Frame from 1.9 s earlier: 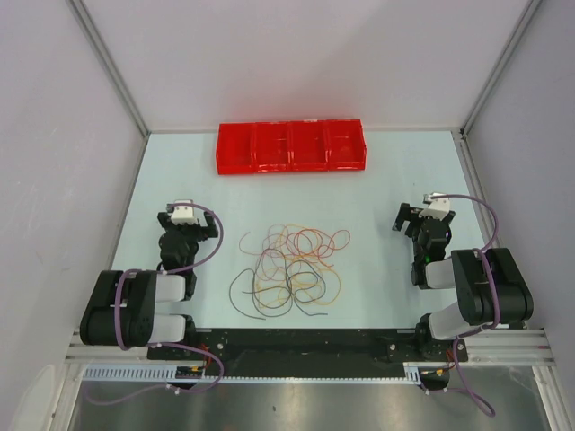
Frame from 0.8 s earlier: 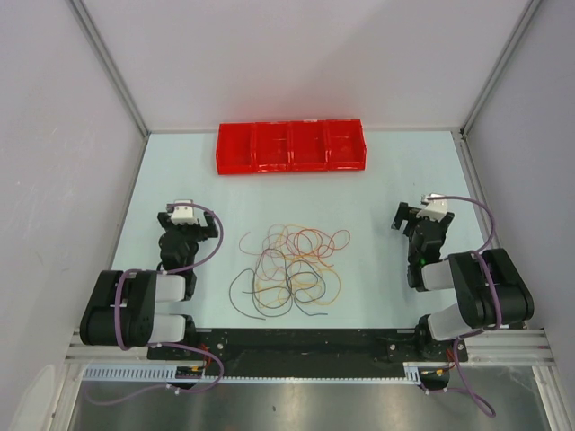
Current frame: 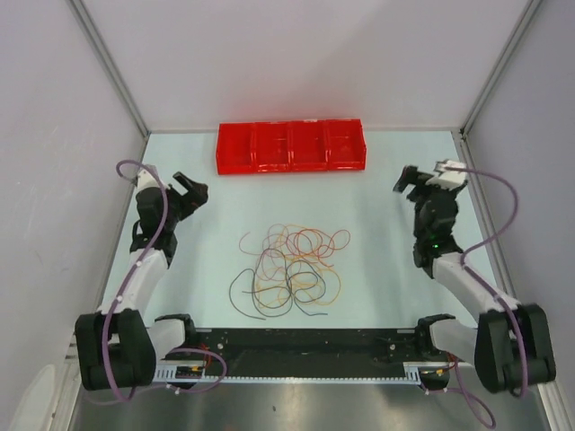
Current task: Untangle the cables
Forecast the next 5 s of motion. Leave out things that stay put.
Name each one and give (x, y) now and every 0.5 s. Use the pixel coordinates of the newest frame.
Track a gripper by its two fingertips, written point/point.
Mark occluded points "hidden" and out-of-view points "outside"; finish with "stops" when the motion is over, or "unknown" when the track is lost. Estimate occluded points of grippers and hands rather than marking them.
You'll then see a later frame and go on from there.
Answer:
red cable: (314, 243) (314, 243) (314, 243) (314, 243) (313, 243) (317, 199) (322, 152) (324, 98) (354, 83) (370, 76) (359, 85)
robot's left gripper: (185, 200)/(206, 185) (200, 210)/(219, 192) (239, 235)/(264, 231) (256, 251)/(280, 250) (260, 255)/(281, 254) (254, 247)/(279, 248) (220, 235)/(251, 236) (210, 238)/(241, 239) stops
robot's right gripper: (407, 168)/(439, 177) (389, 168)/(410, 179) (346, 215)/(360, 222) (344, 231)/(353, 235) (345, 237)/(345, 237) (346, 164)/(346, 164) (341, 92)/(341, 92) (346, 38)/(346, 38) (373, 2)/(373, 2) outside (377, 29)/(377, 29)

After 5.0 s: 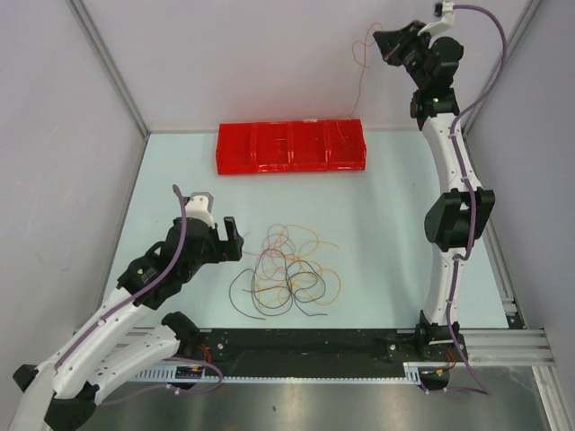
red cable: (358, 85) (342, 125) (342, 136) (342, 142) stops
pink cable: (272, 251) (272, 251) (272, 251) (272, 251) (272, 251) (272, 251) (272, 251) (272, 251) (272, 251) (272, 224) (272, 183)
robot's left gripper: (209, 239)/(241, 239) (207, 239)/(239, 238) (206, 238)/(238, 237) (205, 239)/(237, 238) (205, 239)/(237, 238) (210, 239)/(242, 239) (256, 252)/(282, 256) (284, 242)/(306, 245) (286, 243)/(302, 245) (291, 247)/(291, 247) (292, 214)/(292, 214)
robot's right gripper: (375, 34)/(375, 34) (351, 99)/(351, 99) (348, 116)/(348, 116) (350, 130)/(350, 130) (346, 112)/(363, 115) (342, 151)/(366, 153) (325, 204)/(346, 204) (330, 206)/(351, 206) stops

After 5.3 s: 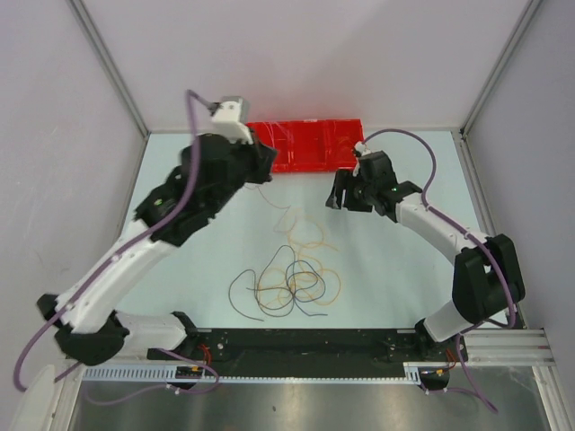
pink cable: (272, 162) (277, 191) (283, 222) (286, 237) (281, 200) (277, 143) (284, 86) (297, 67) (313, 84) (310, 104) (307, 123)
robot's left gripper: (276, 151)/(276, 151) (279, 218)/(279, 218) (292, 227)/(292, 227) (295, 227)/(295, 227) (278, 220)/(303, 231) (233, 224)/(263, 229) (203, 232)/(237, 235) (205, 233)/(239, 236) (197, 240)/(230, 241) stops
robot's right gripper: (328, 203)/(347, 205) (324, 183)/(340, 184) (303, 202)/(316, 205) (288, 217)/(294, 218) (285, 205)/(285, 205) (272, 108)/(272, 108) (294, 32)/(294, 32) outside (316, 48)/(316, 48) (313, 89)/(313, 89) (312, 95)/(312, 95)

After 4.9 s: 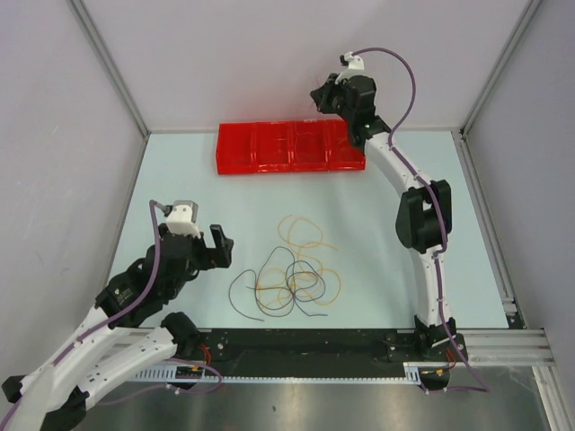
pink cable: (307, 121) (306, 132) (305, 136) (306, 136) (309, 137) stops
robot's left gripper: (198, 239)/(231, 240) (197, 239)/(230, 240) (197, 239)/(230, 240) (197, 239)/(230, 240) (197, 239)/(230, 240) (197, 239)/(230, 240) (199, 240)/(232, 240) (236, 252)/(263, 255) (251, 257)/(271, 260) (268, 246)/(287, 249) (277, 232)/(298, 234)
robot's right gripper: (312, 94)/(312, 94) (309, 117)/(309, 117) (310, 126)/(310, 126) (323, 112)/(323, 112) (317, 106)/(317, 106) (310, 125)/(316, 125) (309, 128)/(332, 131) (311, 185)/(333, 186) (315, 214)/(338, 214) (317, 216)/(340, 216) (319, 222)/(341, 221)

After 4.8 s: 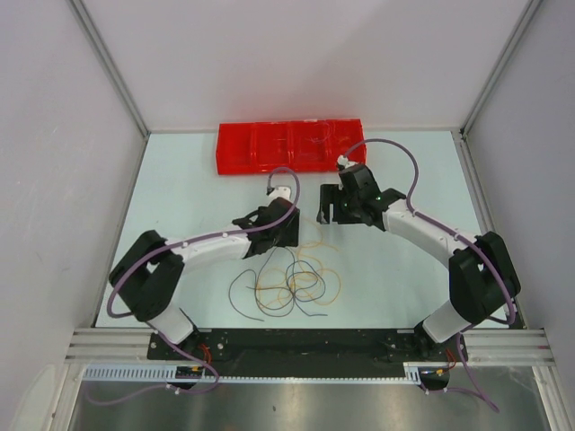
orange cable: (305, 246) (305, 246) (305, 246) (299, 226) (268, 166) (273, 216) (272, 224) (267, 225) stops
robot's left gripper: (275, 234)/(295, 235) (276, 231)/(297, 232) (287, 227)/(287, 227) (288, 189)/(288, 189) (242, 157)/(242, 157) (274, 209)/(274, 209) (257, 208)/(272, 207) (223, 210)/(254, 206) (195, 234)/(227, 232) stops
robot's right gripper: (318, 219)/(341, 219) (319, 223)/(341, 222) (318, 223)/(341, 222) (321, 215)/(344, 215) (325, 202)/(348, 203) (324, 202)/(347, 203) (319, 209)/(341, 210) (298, 235)/(319, 231) (269, 227)/(289, 215) (260, 227)/(276, 211) (255, 230)/(268, 216)

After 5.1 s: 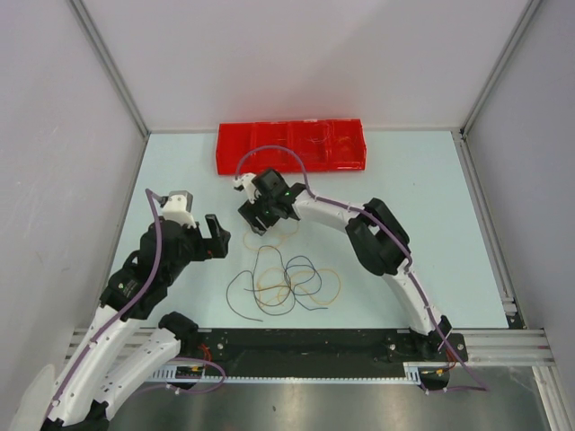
orange cable: (267, 225) (267, 226) (267, 216) (259, 177) (261, 143) (264, 124) (266, 125) (267, 132) (266, 136) (268, 138) (268, 148)
robot's right gripper: (255, 231)/(267, 217) (254, 224)/(256, 222) (251, 225)/(251, 225) (254, 172)/(254, 172) (254, 119)/(254, 119) (260, 91)/(260, 91) (263, 94)/(263, 94) (263, 109)/(263, 109) (264, 115)/(264, 115) (268, 115)/(268, 115) (269, 121)/(277, 120)

